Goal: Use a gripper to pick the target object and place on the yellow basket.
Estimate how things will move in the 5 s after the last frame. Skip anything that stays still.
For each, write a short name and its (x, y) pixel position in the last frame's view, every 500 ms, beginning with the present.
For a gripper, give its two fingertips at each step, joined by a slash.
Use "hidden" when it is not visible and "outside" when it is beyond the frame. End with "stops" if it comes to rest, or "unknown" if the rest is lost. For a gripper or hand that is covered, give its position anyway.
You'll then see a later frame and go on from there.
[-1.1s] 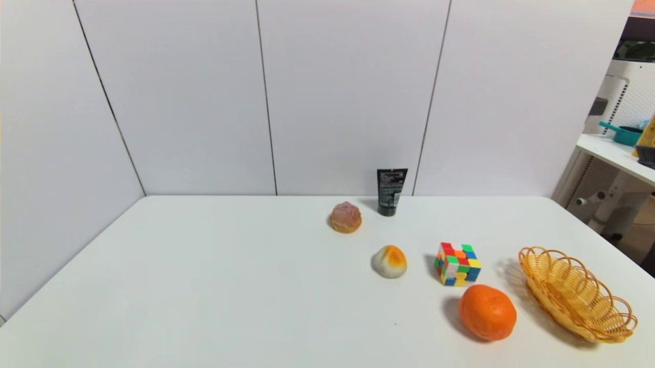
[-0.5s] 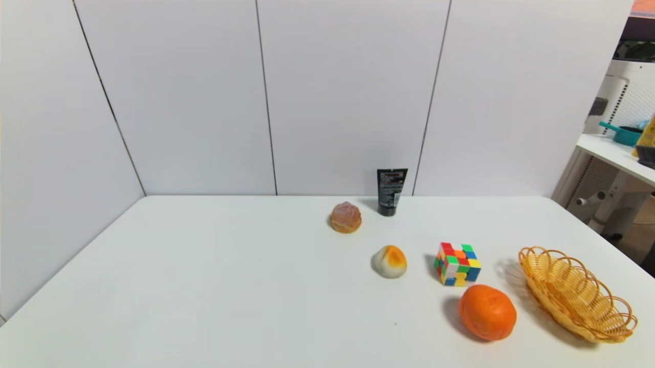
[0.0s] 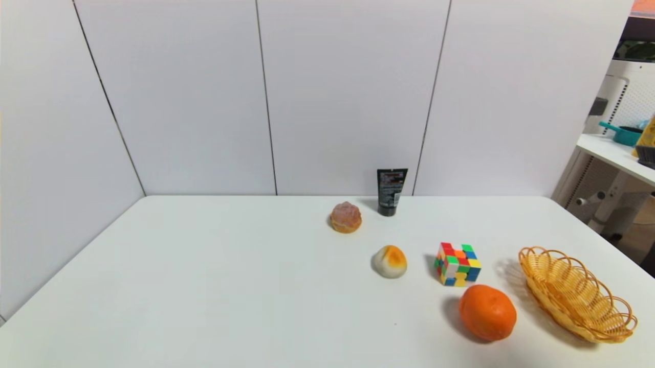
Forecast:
black robot gripper: outside (519, 9)/(537, 0) (490, 46)/(508, 34) (446, 100)/(465, 85) (403, 155)/(422, 137) (388, 176)/(407, 156) (384, 185)/(402, 165) (380, 193)/(398, 173) (380, 195)/(398, 174) (377, 197)/(395, 177) (378, 196)/(391, 181)

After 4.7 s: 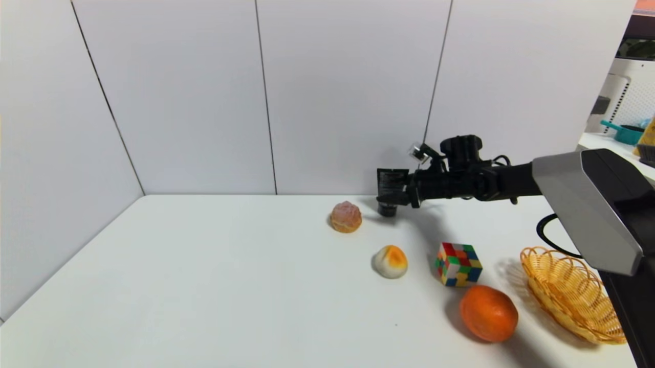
black cosmetic tube: (390, 190) (390, 192) (393, 188) (433, 163) (519, 161) (595, 226) (603, 260) (595, 275) stops
black robot gripper: (376, 198)/(394, 178) (379, 194)/(389, 183) (383, 186)/(388, 181) (420, 160)/(425, 154) (501, 156)/(504, 150) (576, 221)/(578, 212) (592, 246)/(595, 234) (595, 229)/(608, 212) (606, 179)/(631, 159) (636, 119)/(654, 106) outside

